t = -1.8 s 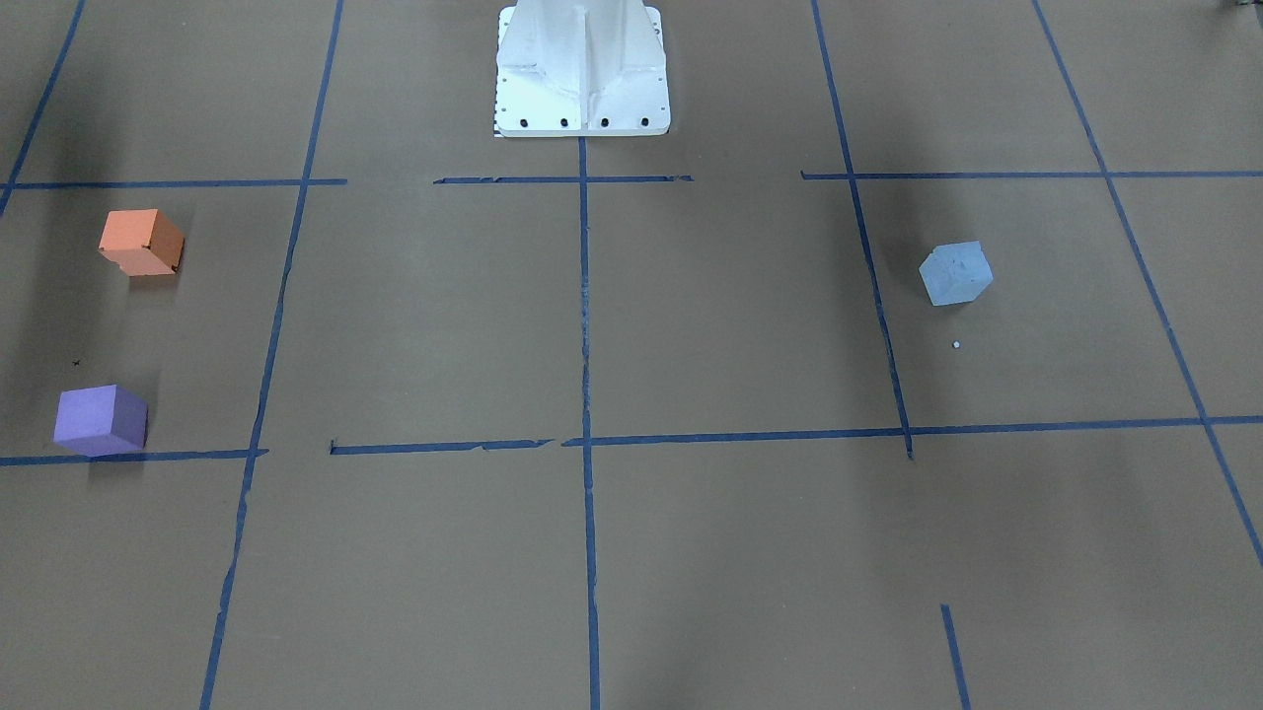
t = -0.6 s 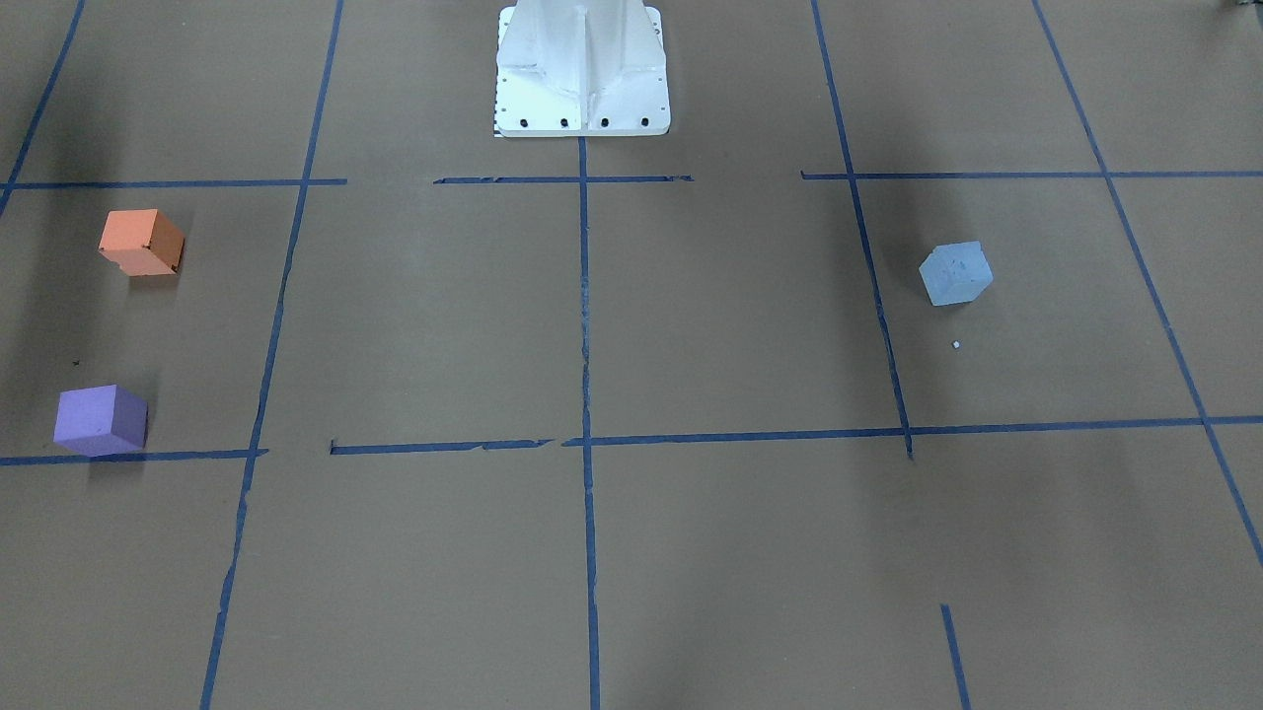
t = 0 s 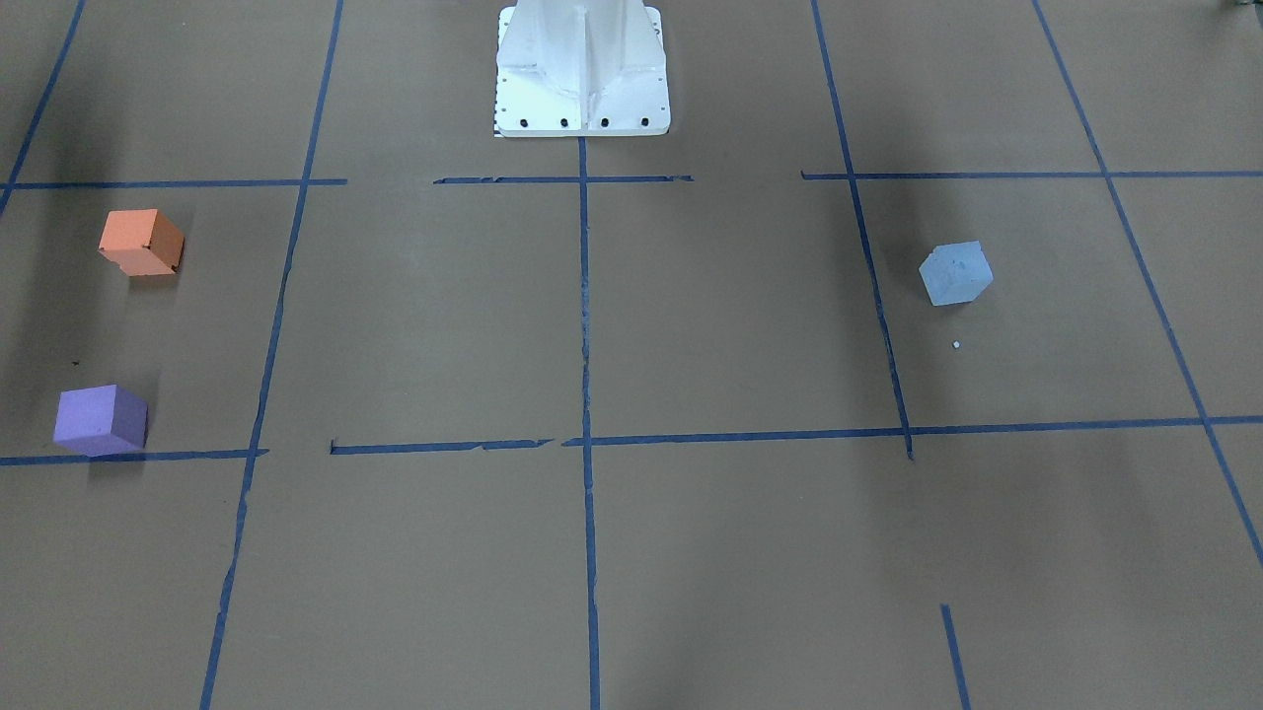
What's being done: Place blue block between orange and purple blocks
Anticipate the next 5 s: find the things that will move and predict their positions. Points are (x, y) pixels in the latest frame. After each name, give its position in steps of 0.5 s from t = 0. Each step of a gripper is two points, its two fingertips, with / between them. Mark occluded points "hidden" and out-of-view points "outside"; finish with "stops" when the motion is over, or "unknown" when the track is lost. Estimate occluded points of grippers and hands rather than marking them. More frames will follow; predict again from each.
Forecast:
light blue block: (955, 272) (955, 272) (955, 272) (955, 272) (955, 272) (942, 279) (925, 289) (858, 297) (739, 302) (620, 308) (579, 310)
robot's left gripper: outside outside outside (1181, 270)/(1110, 262) (1043, 264)/(983, 267) (983, 257)/(926, 262) (961, 269)/(913, 273) (846, 296)/(812, 294) (649, 284)/(613, 277) (598, 297)/(562, 291) (607, 295)/(541, 283)

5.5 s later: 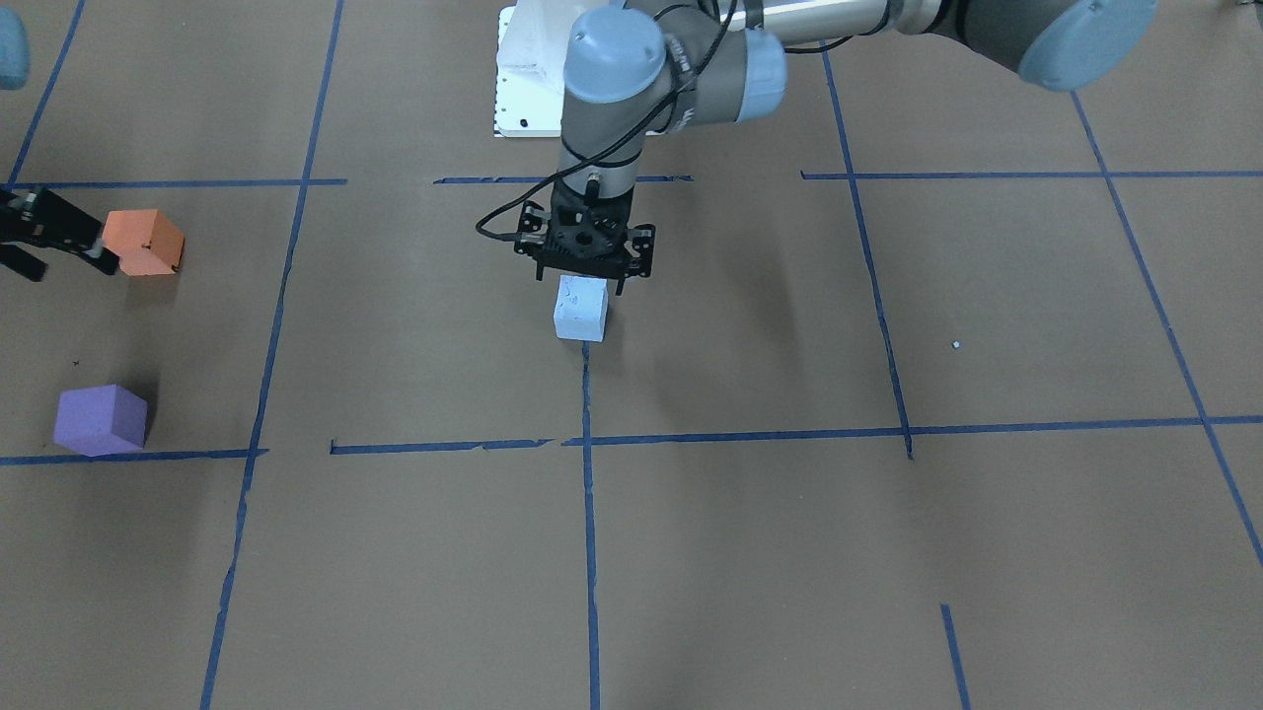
light blue block: (580, 310) (580, 310) (580, 310) (581, 311) (583, 313) (544, 313) (324, 297) (104, 281) (84, 295) (83, 310) (106, 316)
robot's left gripper: (668, 261)/(593, 243) (808, 208)/(730, 188) (868, 189)/(792, 172) stops
robot's right gripper: (222, 279)/(155, 282) (507, 287)/(442, 283) (590, 318)/(526, 306) (610, 317)/(546, 304) (616, 323)/(556, 310) (561, 336)/(524, 328) (338, 313)/(299, 309) (114, 288)/(68, 287) (80, 292)/(34, 291) (96, 321)/(50, 319) (120, 328)/(76, 327)

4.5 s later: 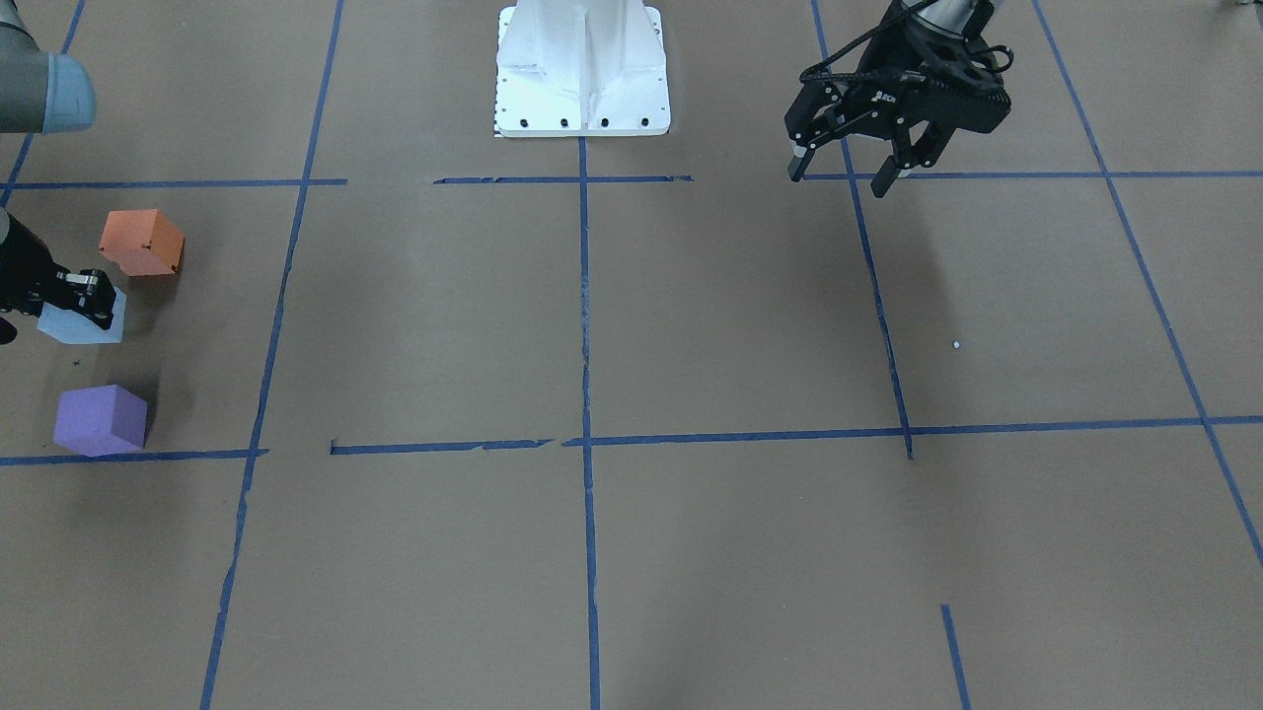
light blue block: (83, 312) (107, 317) (118, 320) stops
robot's left gripper: (872, 191)/(796, 175) (871, 191)/(796, 175) (870, 192)/(795, 176) (870, 192)/(794, 176) (870, 192)/(794, 177) (878, 196)/(802, 182) (923, 207)/(847, 193) (997, 214)/(918, 198) (1093, 208)/(1011, 187) (1177, 201)/(1098, 178) (1261, 213)/(1182, 189)
robot's right gripper: (97, 321)/(52, 320) (121, 328)/(77, 328) (137, 330)/(90, 331) (153, 319)/(73, 321) (93, 243)/(5, 248) outside outside outside outside stops

